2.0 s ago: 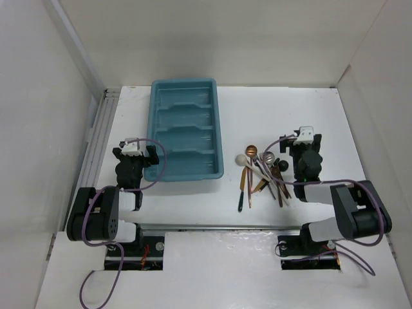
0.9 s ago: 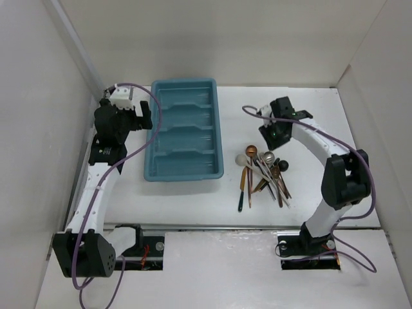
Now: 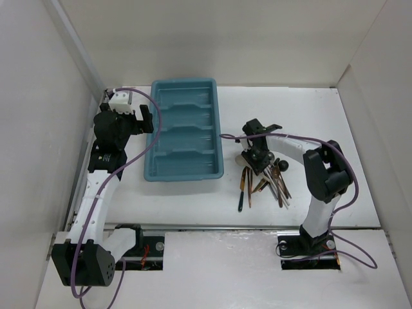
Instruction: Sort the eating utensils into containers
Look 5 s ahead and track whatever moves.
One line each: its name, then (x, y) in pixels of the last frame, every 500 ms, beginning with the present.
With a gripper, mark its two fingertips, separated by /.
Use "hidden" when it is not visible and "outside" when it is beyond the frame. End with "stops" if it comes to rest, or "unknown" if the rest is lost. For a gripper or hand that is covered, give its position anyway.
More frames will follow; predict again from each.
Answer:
beige spoon: (253, 169) (252, 147) (212, 151) (188, 164) (188, 170) (188, 169) (183, 167) stops
copper spoon: (251, 166) (251, 166) (251, 166) (251, 166) (251, 166) (251, 167) (250, 167) (249, 167) (250, 166) (251, 162) (199, 130)
robot's left gripper: (125, 112)/(151, 114) (122, 112)/(148, 113) (109, 119)/(134, 112) (112, 129)/(133, 121) (138, 155)/(154, 152) (148, 156)/(153, 155) (142, 152)/(148, 151) (132, 148)/(147, 146) (130, 139)/(145, 137) (130, 131)/(145, 129) (124, 120)/(140, 116)
robot's right gripper: (256, 175)/(259, 173) (258, 169)/(259, 168) (204, 137)/(205, 135) (196, 164)/(201, 146) (249, 162)/(255, 160) (253, 170)/(257, 169) (251, 171)/(255, 170) (249, 172)/(253, 171) (250, 170)/(254, 169) (252, 163)/(252, 163) (201, 128)/(201, 128)

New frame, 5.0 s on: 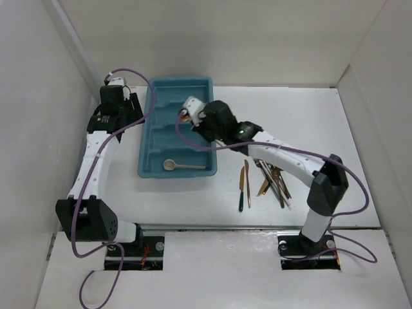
copper spoon: (200, 129) (178, 167) stops
brown wooden spoon: (279, 186) (279, 186) (279, 186) (279, 186) (274, 176) (264, 157) (209, 138) (190, 159) (182, 169) stops
brown wooden fork: (283, 181) hidden (283, 181) (283, 181) (284, 181) (287, 180) (287, 180) (287, 180) (287, 180) (288, 180) (291, 176)
robot's left gripper: (124, 120)/(140, 116) (109, 119)/(128, 112) (119, 128)/(137, 122) (120, 127)/(138, 121) (121, 128)/(139, 123) (121, 128)/(139, 123) (114, 131)/(132, 124) (108, 133)/(127, 125) stops
robot's right gripper: (200, 128)/(200, 128) (176, 163)/(179, 147) (275, 151)/(278, 151) (275, 182)/(279, 182) (277, 186)/(278, 186) (267, 158)/(267, 158) (193, 137)/(193, 137) (184, 150)/(191, 141) (278, 169)/(279, 169) (277, 176)/(280, 176) (282, 176)/(285, 176)

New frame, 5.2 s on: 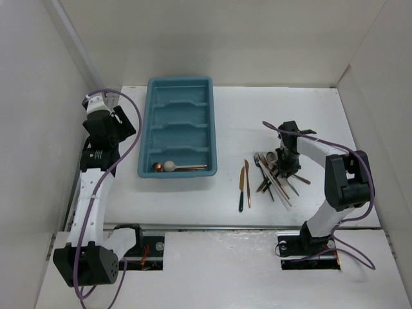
silver spoon: (281, 173) (283, 173) (247, 129) (177, 152) (179, 166) stops
brown wooden fork: (293, 175) (292, 176) (287, 180) hidden (287, 180) (287, 180) (288, 179) (284, 174) (277, 166) hidden (186, 141)
robot's left gripper: (110, 131)/(128, 123) (110, 132)/(128, 124) (109, 132)/(127, 124) (101, 137)/(118, 126) (102, 137)/(119, 126) (104, 135)/(121, 125) (103, 135)/(120, 124) (102, 136)/(119, 125) stops
robot's right gripper: (283, 177)/(287, 177) (284, 174)/(284, 174) (247, 130)/(247, 130) (178, 157)/(182, 148) (269, 137)/(272, 137) (280, 177)/(291, 180) (286, 176)/(298, 178) (287, 178)/(287, 178) (266, 138)/(266, 138) (189, 128)/(190, 126) (215, 124)/(217, 122)

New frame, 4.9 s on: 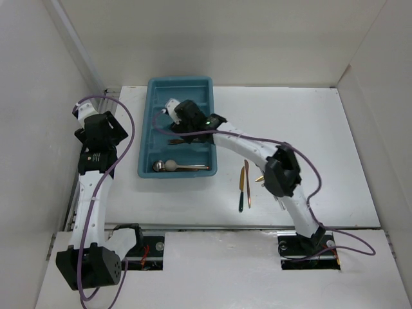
copper fork: hidden (276, 176) (277, 176) (279, 176) (279, 176) (281, 171) (270, 147) hidden (178, 142) stops
robot's right gripper: (188, 133)/(196, 123) (278, 175)/(284, 175) (277, 181)/(281, 181) (283, 175)/(288, 175) (282, 179)/(287, 179) (283, 180)/(284, 180) (267, 141)/(268, 141) (185, 128)/(186, 127) (221, 119)/(222, 118) (268, 182)/(271, 181) (264, 175)/(267, 175)

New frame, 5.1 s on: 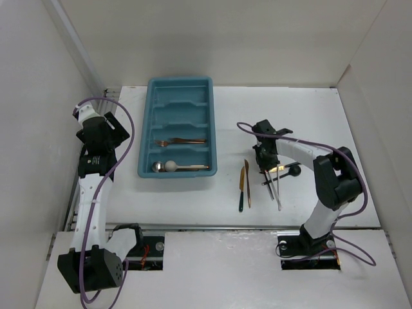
brown wooden fork: (187, 140) (187, 140) (187, 140) (187, 140) hidden (205, 122) stops
dark metal fork: (265, 174) (261, 168) (254, 156) hidden (180, 144) stops
white chopstick: (278, 183) (278, 183) (278, 183) (278, 183) (278, 183) (279, 184) (280, 184) (279, 184) (280, 179) (284, 170) (287, 173)
robot's left gripper: (103, 139)/(120, 129) (103, 140)/(119, 129) (102, 140)/(119, 129) (99, 140)/(116, 129) (100, 140)/(117, 129) (102, 139)/(118, 129) (102, 140)/(119, 130) (102, 140)/(119, 130) (109, 136)/(126, 128) (178, 87)/(194, 94) (200, 120)/(213, 120)
robot's right gripper: (264, 171)/(266, 170) (261, 169)/(261, 169) (228, 122)/(228, 122) (176, 128)/(177, 126) (220, 112)/(222, 110) (277, 188)/(284, 189) (281, 186)/(286, 187) (279, 184)/(282, 185) (284, 176)/(284, 176) (285, 169)/(285, 169) (288, 171)/(288, 171)

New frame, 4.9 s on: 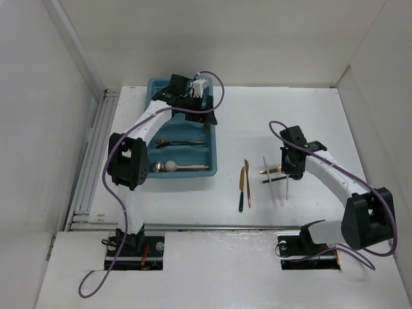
brown wooden fork: (205, 122) (205, 122) (205, 121) (204, 124) hidden (180, 139) (181, 143) (181, 147) stops
white chopstick: (287, 173) (287, 173) (287, 173) (288, 172) (288, 171) (288, 171) (248, 133) (204, 91) (182, 113) hidden (182, 124)
robot's left gripper: (204, 121)/(216, 123) (200, 126)/(211, 125) (203, 129)/(212, 126) (207, 133)/(209, 133) (206, 131)/(207, 131) (183, 129)/(184, 130) (162, 139)/(165, 150) (148, 113)/(156, 122) (122, 121)/(134, 123) (118, 117)/(133, 117) (130, 138)/(146, 135)
robot's right gripper: (288, 172)/(288, 172) (289, 171)/(289, 171) (288, 172)/(288, 172) (289, 171)/(289, 171) (290, 171)/(290, 171) (289, 170)/(289, 170) (289, 165)/(289, 165) (220, 91)/(220, 91) (183, 113)/(183, 112) (183, 111)/(197, 94) (258, 188)/(277, 185)

